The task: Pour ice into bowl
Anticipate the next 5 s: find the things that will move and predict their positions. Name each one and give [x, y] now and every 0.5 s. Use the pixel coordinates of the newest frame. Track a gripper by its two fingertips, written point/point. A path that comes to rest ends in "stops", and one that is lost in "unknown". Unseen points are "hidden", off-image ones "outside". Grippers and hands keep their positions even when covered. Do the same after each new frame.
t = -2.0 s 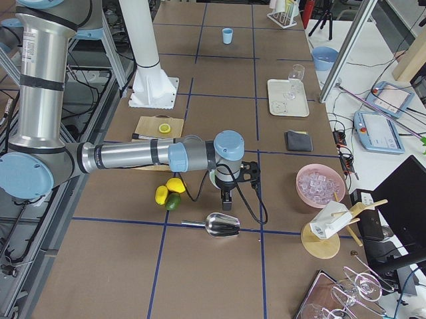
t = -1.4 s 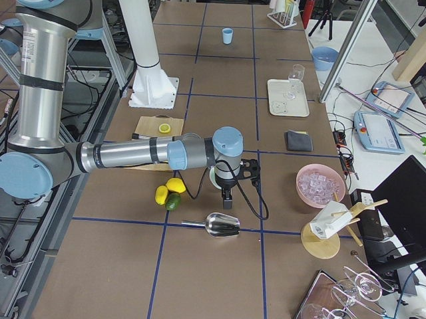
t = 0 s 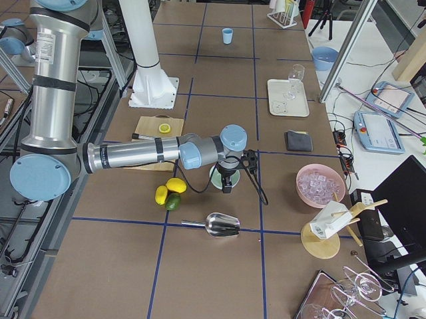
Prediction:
pale green bowl: [224, 177] [224, 177] [224, 177] [225, 172] [227, 135] [229, 98] [228, 82] [226, 75] [225, 78] stops
robot's left gripper: outside outside outside outside outside outside outside outside outside/[235, 1] [244, 2]/[238, 6] [243, 3]/[236, 6]
robot's right gripper: [222, 170]/[225, 190] [227, 174]/[228, 192] [229, 182]/[230, 199] [229, 182]/[229, 188] [230, 159]/[230, 160] [226, 106]/[226, 107] [222, 79]/[222, 80] [220, 83]/[219, 83] [222, 78]/[218, 84] [232, 73]/[224, 85] [236, 80]/[227, 92]

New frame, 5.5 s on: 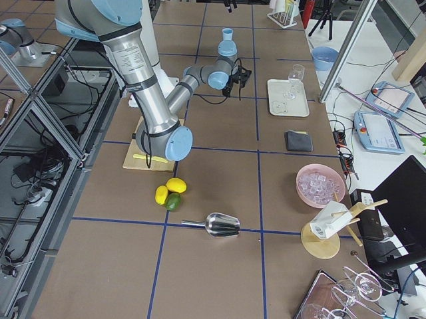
robot's left gripper: [236, 8]/[231, 12] [230, 14]/[227, 18] [224, 25]/[223, 30] [223, 26]/[222, 31] [224, 29]/[222, 35] [225, 31]/[224, 38] [228, 30]/[227, 37] [230, 32]/[230, 39] [231, 33]/[231, 39] stops

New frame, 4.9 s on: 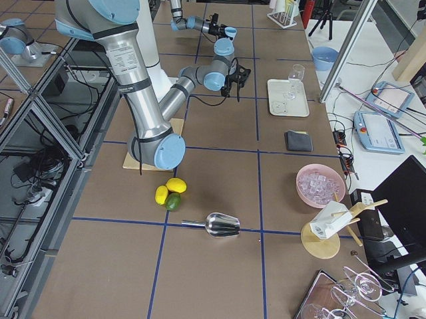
light blue cup: [230, 34] [230, 39] [227, 45] [224, 49] hidden hidden hidden hidden hidden hidden hidden
robot's left gripper: [234, 33]/[233, 39] [236, 38]/[233, 45] [231, 44]/[228, 52] [228, 53]/[224, 62] [231, 55]/[227, 64] [234, 58]/[231, 65] [235, 59]/[232, 64] [235, 58]/[232, 61] [234, 57]/[231, 61] [234, 55]/[229, 63] [232, 47]/[228, 57]

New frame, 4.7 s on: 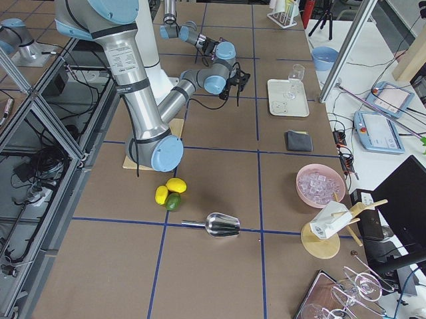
robot's left gripper: [233, 51]/[228, 60] [231, 44]/[229, 53] [230, 35]/[229, 42] [230, 32]/[231, 39] [230, 31]/[231, 36] [230, 32]/[231, 36] [230, 33]/[231, 38] [230, 33]/[231, 39] [229, 33]/[229, 41] [226, 34]/[225, 41] [222, 33]/[218, 40]

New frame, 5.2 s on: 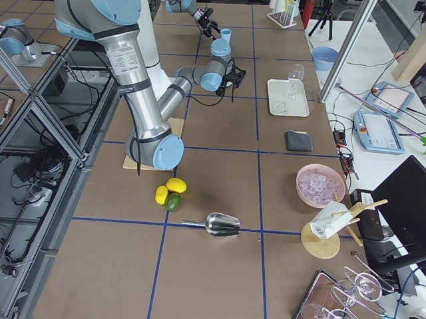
pale green bowl: [225, 78] [225, 78] [225, 78] [225, 78] [225, 78] [225, 78] [225, 78] [225, 91] [225, 108] [226, 126] [225, 143]
robot's left gripper: [220, 33]/[215, 39] [216, 27]/[209, 33] [220, 17]/[213, 22] [236, 6]/[229, 12] [245, 0]/[239, 7] outside/[241, 5] stops
robot's right gripper: [231, 82]/[222, 95] [229, 80]/[221, 93] [226, 76]/[218, 89] [221, 73]/[214, 86] [224, 72]/[217, 83] [225, 78]/[219, 87] [222, 84]/[219, 89] [222, 83]/[221, 84] [223, 95]/[222, 96] [224, 133]/[224, 134] [225, 163]/[225, 164]

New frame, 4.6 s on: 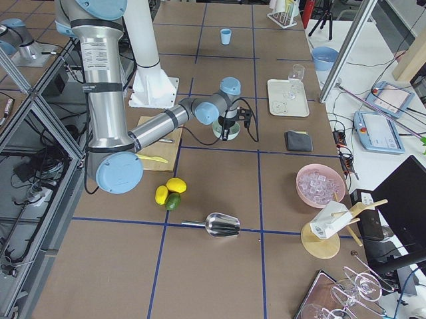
pale green bowl: [226, 129] [225, 146] [225, 156] [225, 160] [225, 164] [225, 165] [225, 165] [225, 165] hidden hidden hidden
robot's left gripper: outside/[241, 4] outside/[241, 3] outside/[241, 3] outside/[241, 3] outside/[241, 3] outside/[241, 2] outside/[241, 3] outside/[240, 5] outside/[236, 2] outside outside
robot's right gripper: [225, 141]/[225, 141] [224, 164]/[224, 165] [224, 168]/[224, 169] [226, 170]/[225, 171] [224, 173]/[224, 174] [225, 172]/[225, 175] [227, 161]/[227, 177] [227, 167]/[227, 186] [228, 186]/[232, 207] [226, 194]/[231, 216] [227, 195]/[232, 217]

